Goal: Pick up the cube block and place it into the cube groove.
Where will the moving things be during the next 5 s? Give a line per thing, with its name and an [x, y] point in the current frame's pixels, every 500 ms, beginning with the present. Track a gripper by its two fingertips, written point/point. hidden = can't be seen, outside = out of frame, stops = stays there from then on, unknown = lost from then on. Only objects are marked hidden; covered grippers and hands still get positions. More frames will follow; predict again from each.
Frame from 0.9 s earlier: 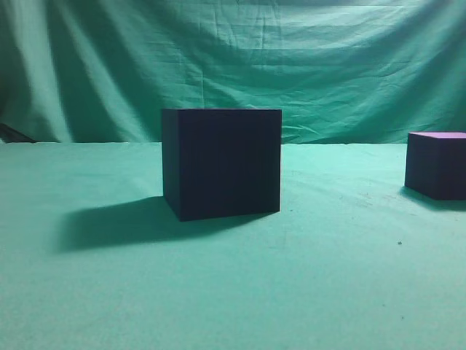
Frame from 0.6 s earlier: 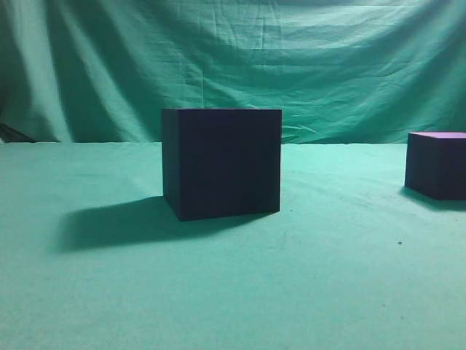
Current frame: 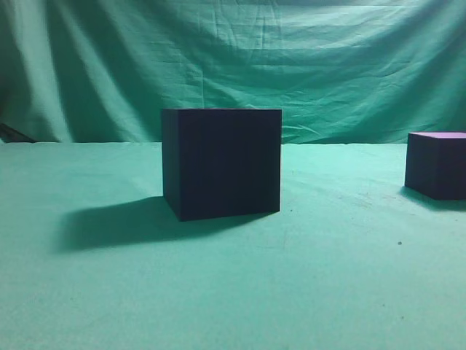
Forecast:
small purple cube: [444, 165] [444, 165] [444, 165] [444, 165] [444, 165] [444, 165] [444, 165] [438, 141] [391, 87] [273, 28] [217, 58]
robot gripper: outside outside outside outside outside [450, 69]/[465, 66] [428, 113]/[465, 110] [418, 118]/[465, 116] [415, 110]/[465, 108] outside [185, 39]/[260, 44]

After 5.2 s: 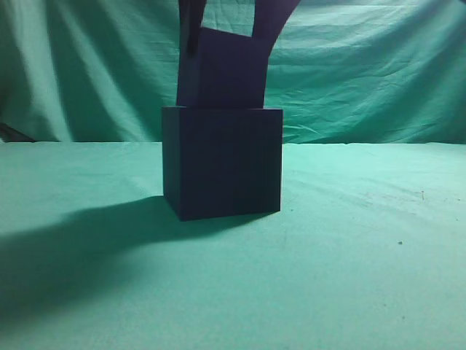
small purple cube: [222, 74] [225, 103] [226, 114] hidden hidden hidden hidden hidden hidden hidden hidden
robot gripper: [191, 55]/[262, 60] [193, 81]/[263, 85] [193, 85]/[264, 90] outside outside outside outside outside outside outside outside

